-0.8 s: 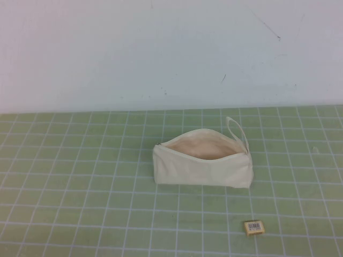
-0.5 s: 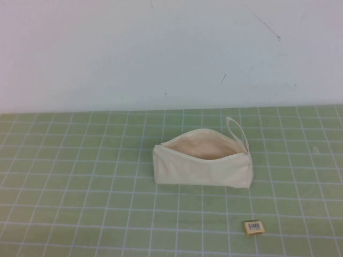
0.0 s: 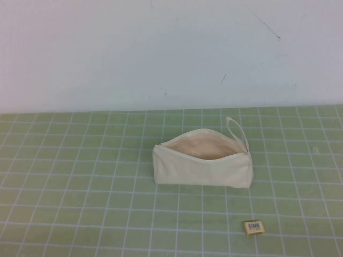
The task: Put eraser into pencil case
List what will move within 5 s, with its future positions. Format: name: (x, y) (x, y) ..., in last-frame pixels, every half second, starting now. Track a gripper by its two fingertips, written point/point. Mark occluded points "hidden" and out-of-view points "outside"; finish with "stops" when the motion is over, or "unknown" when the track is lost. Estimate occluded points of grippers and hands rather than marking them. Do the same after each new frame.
robot's right gripper: outside outside outside outside (342, 239)/(342, 239) (263, 229)/(270, 224) (245, 231)/(271, 219) (249, 229)/(269, 220) (227, 185)/(242, 178) (194, 137)/(208, 131) (205, 125)/(214, 121)

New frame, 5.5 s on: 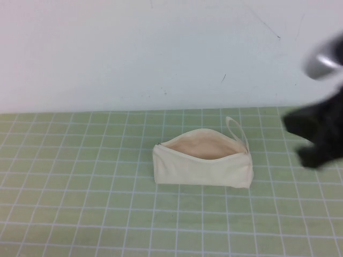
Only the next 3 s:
robot's right gripper: (286, 120)/(286, 120) outside outside outside outside stops

